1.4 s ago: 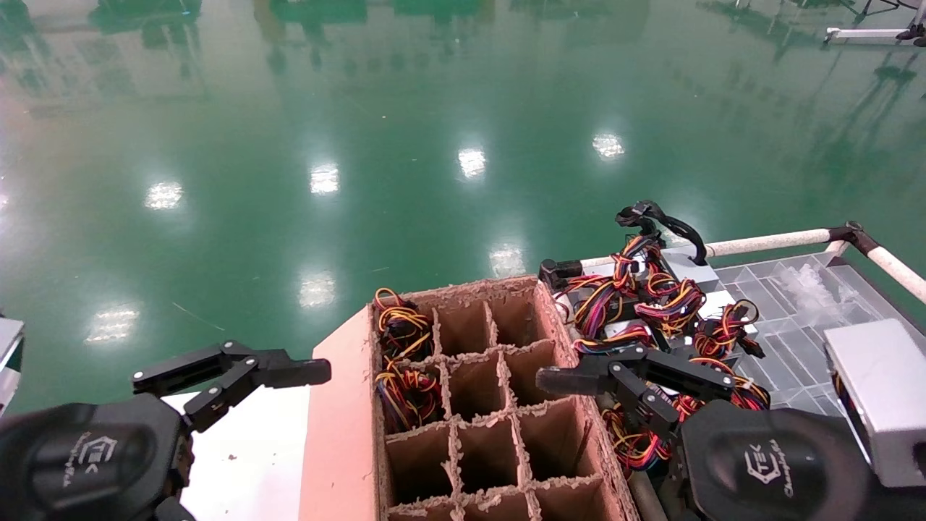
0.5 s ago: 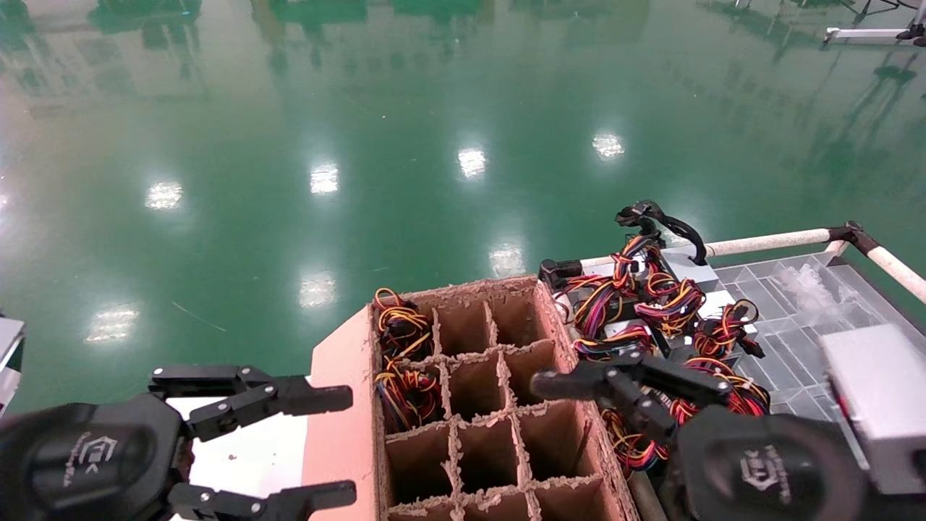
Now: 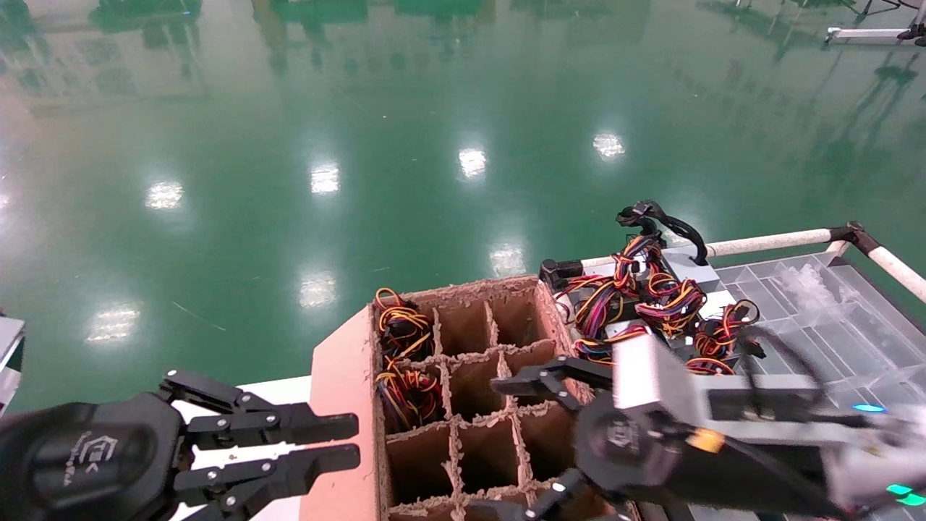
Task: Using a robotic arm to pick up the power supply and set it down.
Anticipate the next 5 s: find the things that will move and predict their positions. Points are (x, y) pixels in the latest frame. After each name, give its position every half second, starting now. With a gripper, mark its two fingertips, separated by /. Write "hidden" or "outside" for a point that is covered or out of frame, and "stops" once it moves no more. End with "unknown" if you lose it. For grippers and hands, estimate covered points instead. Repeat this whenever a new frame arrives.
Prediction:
robot's left gripper: (354, 456)/(354, 419) (356, 441)/(356, 432) (356, 440)/(356, 432) (356, 440)/(356, 432) (355, 446)/(355, 427) (351, 473)/(350, 405) (336, 512)/(337, 380) outside/(328, 370) stops
robot's right gripper: (486, 495)/(497, 403) (438, 459)/(446, 382) (408, 435)/(411, 366) (400, 427)/(403, 369) (402, 422)/(405, 388) (410, 406)/(411, 395) (415, 381)/(415, 377) (419, 371)/(420, 368) (413, 387)/(413, 380) (417, 403)/(415, 375) (416, 406)/(413, 370)

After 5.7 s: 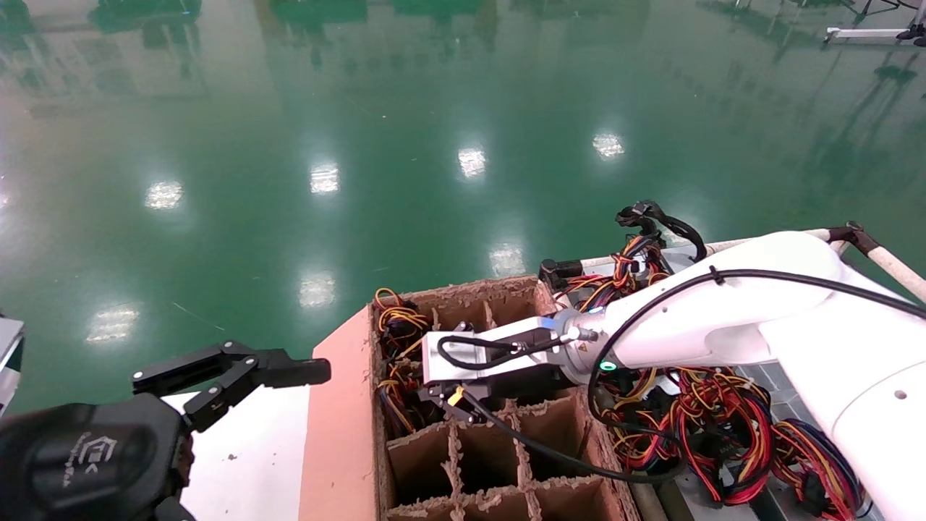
grey power supply with coloured cables: (412, 405) (411, 399) (407, 375) (414, 314) (508, 234) (674, 213) (799, 247) (831, 288) (862, 322) (861, 350) (820, 361)
robot's right gripper: (415, 396)/(414, 384) (410, 369)/(410, 362) (411, 298)/(411, 291) (429, 190)/(430, 182) (565, 54)/(568, 44) (803, 22)/(808, 11) outside outside outside outside outside

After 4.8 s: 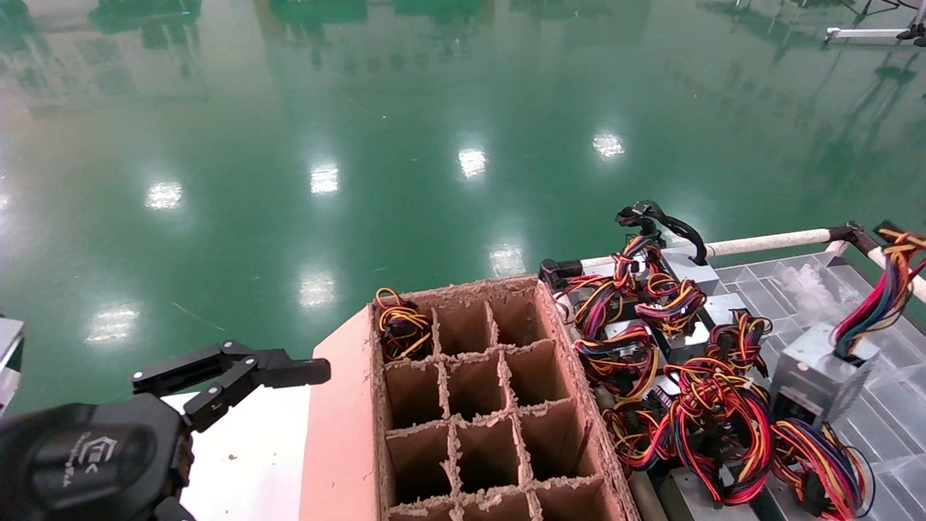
grey power supply with coloured cables: (831, 362) (803, 360) (797, 378) (806, 387) (812, 395) (822, 380) (799, 364) (801, 372) (809, 401) stops
robot's right gripper: outside (908, 269)/(908, 261) (924, 304)/(923, 297) outside outside outside (912, 278)/(909, 271) outside outside outside outside

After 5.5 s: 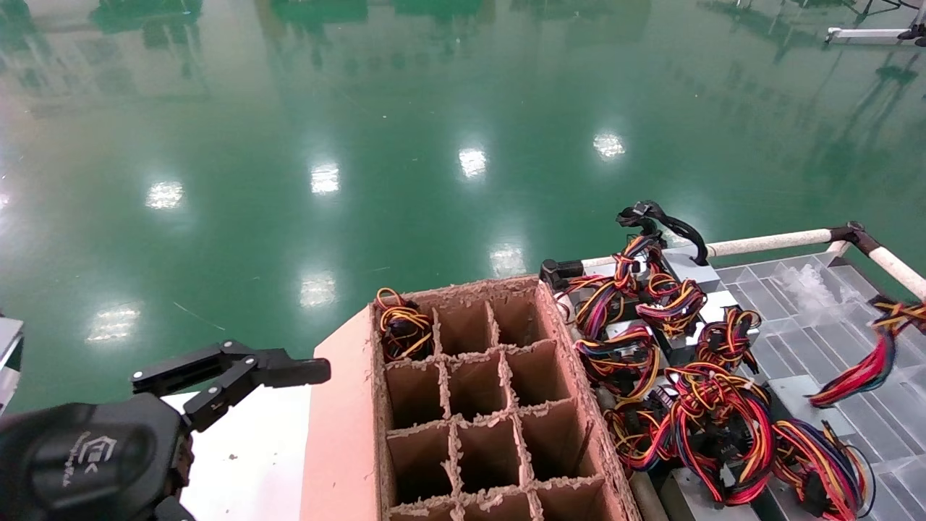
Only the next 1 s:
robot's right gripper: outside (919, 327)/(914, 317) (843, 351)/(831, 322)

